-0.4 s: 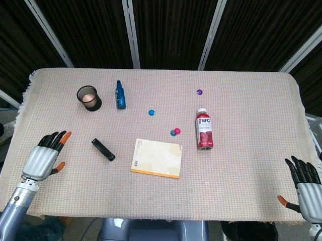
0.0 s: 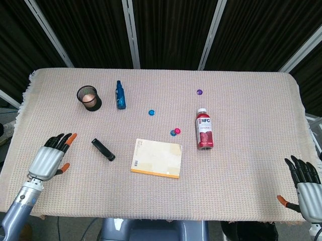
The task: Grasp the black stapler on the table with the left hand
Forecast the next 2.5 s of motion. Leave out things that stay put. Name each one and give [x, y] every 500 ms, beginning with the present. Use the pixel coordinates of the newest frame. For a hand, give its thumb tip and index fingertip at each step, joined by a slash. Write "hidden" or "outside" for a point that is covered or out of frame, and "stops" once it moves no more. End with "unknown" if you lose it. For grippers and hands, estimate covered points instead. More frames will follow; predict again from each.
black stapler: [103, 150] [103, 150] [103, 150] [110, 148] [134, 148] [158, 155]
left robot hand: [69, 164]/[76, 134] [85, 157]/[95, 131] [99, 153]/[108, 135] [109, 152]/[113, 140] [132, 152]/[136, 141] [156, 158]/[163, 147]
right robot hand: [278, 196]/[285, 159] [281, 195]/[290, 158] [282, 194]/[294, 156] [282, 192]/[293, 155] [281, 193]/[292, 155] [284, 192]/[296, 154]

